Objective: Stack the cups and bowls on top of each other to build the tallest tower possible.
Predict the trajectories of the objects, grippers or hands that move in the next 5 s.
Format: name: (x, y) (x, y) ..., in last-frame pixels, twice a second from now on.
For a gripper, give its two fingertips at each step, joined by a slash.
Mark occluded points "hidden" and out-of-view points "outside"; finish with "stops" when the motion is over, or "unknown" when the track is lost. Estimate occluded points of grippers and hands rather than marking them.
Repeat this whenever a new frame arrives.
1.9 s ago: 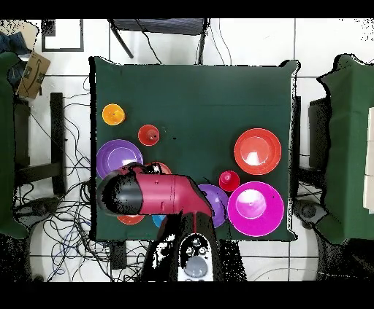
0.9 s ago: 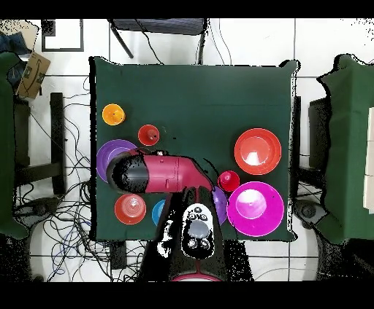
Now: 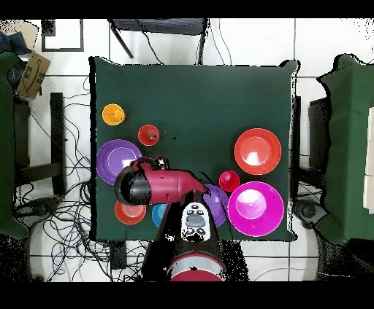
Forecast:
gripper: (148, 159)/(160, 157) (148, 162)/(159, 159) (147, 165)/(158, 163) (147, 168)/(158, 165) (144, 168)/(155, 166) (140, 167)/(151, 164) (139, 170)/(149, 166) (144, 170)/(154, 167) (146, 169)/(156, 165) (145, 173)/(155, 170) (146, 178)/(156, 175)

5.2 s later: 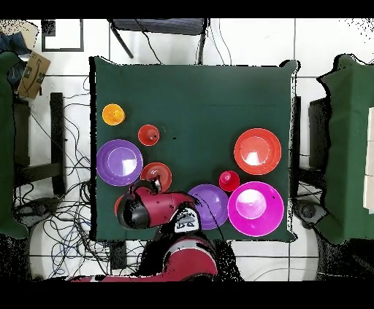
small red-orange bowl: (156, 178) (156, 178) (156, 178) (154, 180) (151, 184) (150, 186) (151, 184) (151, 184) (152, 184) (156, 185) (164, 179)
small red-orange bowl: (130, 209) (130, 209) hidden hidden (129, 217) (129, 217) (129, 217) (129, 217) (129, 217) hidden hidden
gripper: (145, 179)/(155, 176) (140, 182)/(150, 179) (136, 187)/(146, 184) (136, 196)/(146, 191) (141, 196)/(150, 192) (142, 196)/(151, 192) (142, 195)/(151, 192) (141, 195)/(150, 191) (141, 195)/(147, 193) (144, 193)/(144, 193) (151, 184)/(151, 184)

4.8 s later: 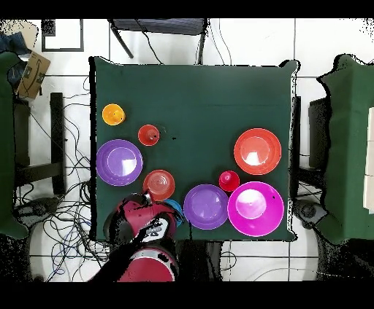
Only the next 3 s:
small red-orange bowl: (159, 185) (172, 169) (175, 155) (182, 149) (186, 146) (188, 145) (190, 144)
gripper: (146, 189)/(146, 189) (159, 173)/(159, 173) (159, 156)/(159, 156) (166, 149)/(166, 149) (172, 147)/(172, 147) stops

